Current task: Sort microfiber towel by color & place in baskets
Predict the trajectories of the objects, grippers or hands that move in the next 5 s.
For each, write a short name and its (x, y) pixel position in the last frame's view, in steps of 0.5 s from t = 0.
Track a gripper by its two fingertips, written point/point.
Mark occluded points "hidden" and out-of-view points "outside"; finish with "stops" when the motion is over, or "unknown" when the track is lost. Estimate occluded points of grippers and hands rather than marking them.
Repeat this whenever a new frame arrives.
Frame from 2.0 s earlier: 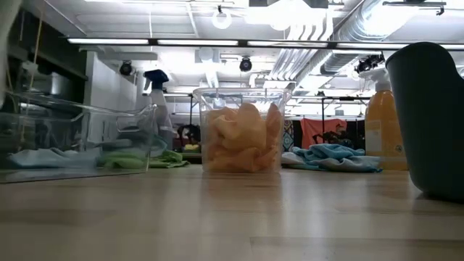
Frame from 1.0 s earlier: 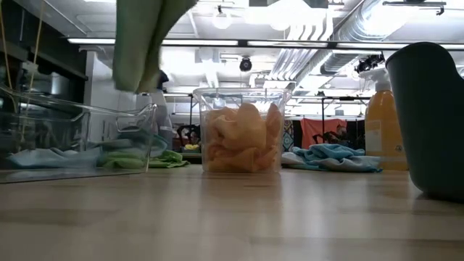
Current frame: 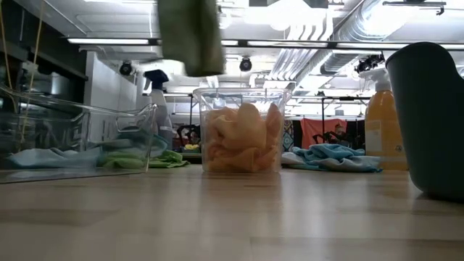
light green microfiber towel: (191, 33) (226, 34) (202, 32) (252, 31) (327, 27) (402, 23) hidden hidden (452, 45) hidden hidden

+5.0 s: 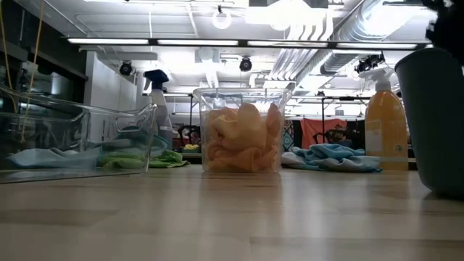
left gripper: outside outside outside outside outside outside (135, 22)/(143, 10) (110, 57)/(121, 52) (91, 102)/(105, 100) (86, 137)/(104, 135) (92, 147)/(106, 145)

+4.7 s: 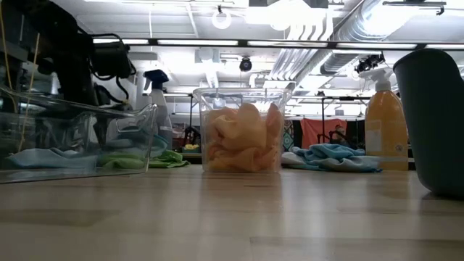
light blue microfiber towel: (88, 154) (91, 152) (99, 137) (129, 69) (122, 28) (136, 19) (90, 43) (81, 85) (68, 100) (61, 114) (65, 129)
left gripper: (84, 151)/(103, 149) (97, 145)/(108, 143) (107, 141)/(112, 139) outside outside outside outside outside outside (55, 30)/(65, 28) (74, 69)/(90, 66)

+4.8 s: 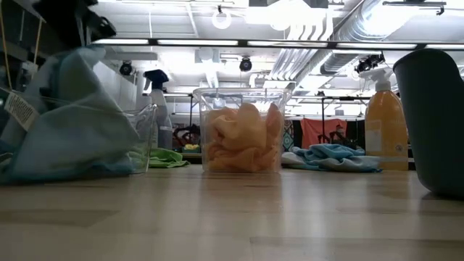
light blue microfiber towel: (67, 126) (63, 133) (59, 141) (60, 140) stops
left gripper: (75, 54)/(88, 49) (71, 92)/(93, 90) (67, 130)/(97, 131) (66, 129)/(98, 132) (66, 88)/(97, 96) (67, 52)/(96, 64) outside outside outside outside outside
right gripper: outside outside outside outside outside outside outside outside outside (320, 103)/(334, 106) (321, 119)/(333, 121)

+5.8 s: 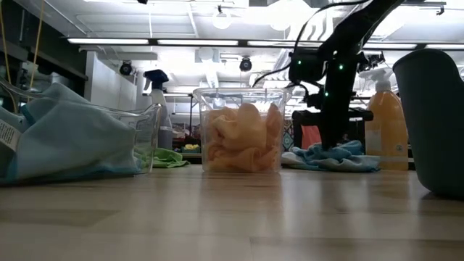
teal microfiber towel: (328, 154) (325, 123) (308, 50) (286, 19) (270, 8) (261, 8) (252, 7) (249, 7) (251, 7) (251, 5) (248, 8)
right gripper: (325, 152)/(331, 152) (320, 90)/(326, 91) (312, 32)/(318, 34) outside outside outside outside outside outside outside outside

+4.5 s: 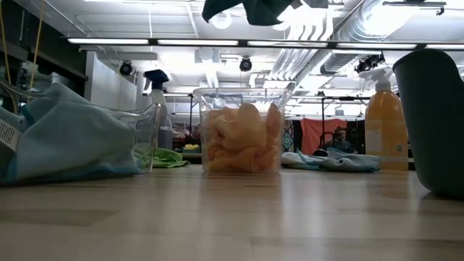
light blue microfiber towel: (62, 139) (62, 139) (62, 139) (63, 143) (63, 146) (63, 149) (65, 151) (67, 152) stops
teal microfiber towel: (251, 5) (248, 8) (199, 16) (144, 46) (89, 76) (45, 101) (46, 104) (47, 107) stops
left gripper: outside outside outside outside outside (36, 101)/(48, 104) (34, 94)/(58, 100) (31, 87)/(67, 97) (30, 81)/(75, 94) outside outside

